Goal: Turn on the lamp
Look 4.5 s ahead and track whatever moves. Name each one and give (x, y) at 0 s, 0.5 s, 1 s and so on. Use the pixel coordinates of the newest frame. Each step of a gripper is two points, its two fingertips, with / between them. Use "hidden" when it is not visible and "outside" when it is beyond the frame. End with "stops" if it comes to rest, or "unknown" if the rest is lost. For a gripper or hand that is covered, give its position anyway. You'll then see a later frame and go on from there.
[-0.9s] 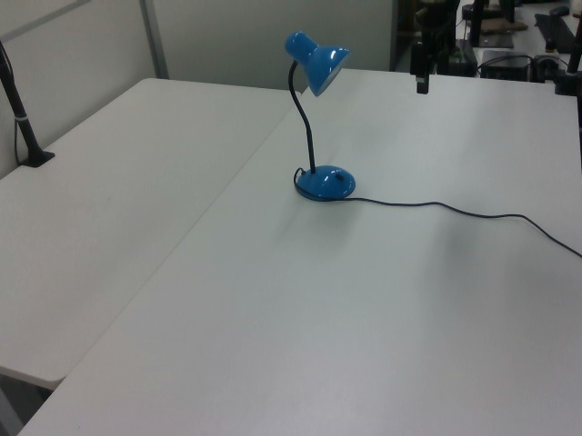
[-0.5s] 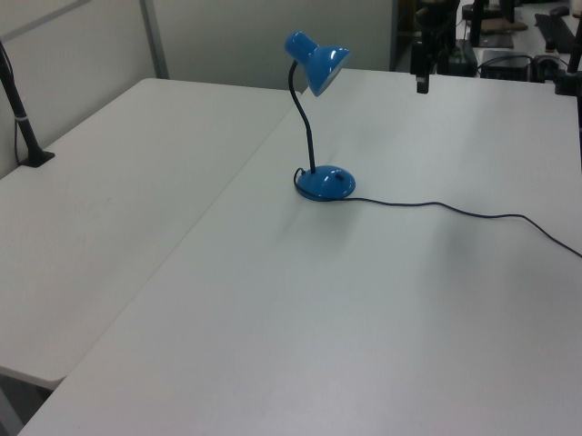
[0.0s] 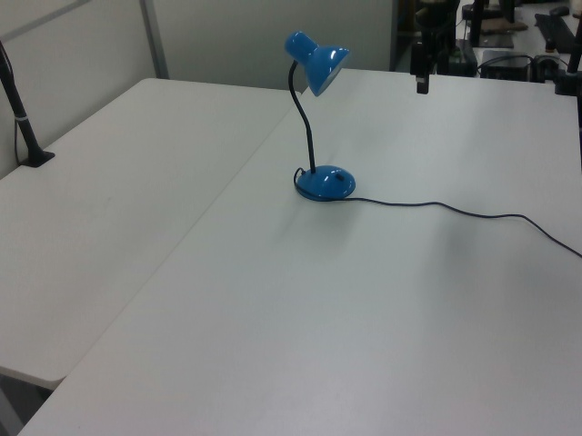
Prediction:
gripper: (442, 75)/(423, 92) (433, 89)/(430, 93) (402, 109)/(402, 109) (368, 138)/(367, 138) (346, 160)/(346, 161) (337, 171)/(337, 171) (338, 172)/(338, 172) (333, 174)/(333, 174) (332, 173)/(332, 174) (381, 148)/(381, 149)

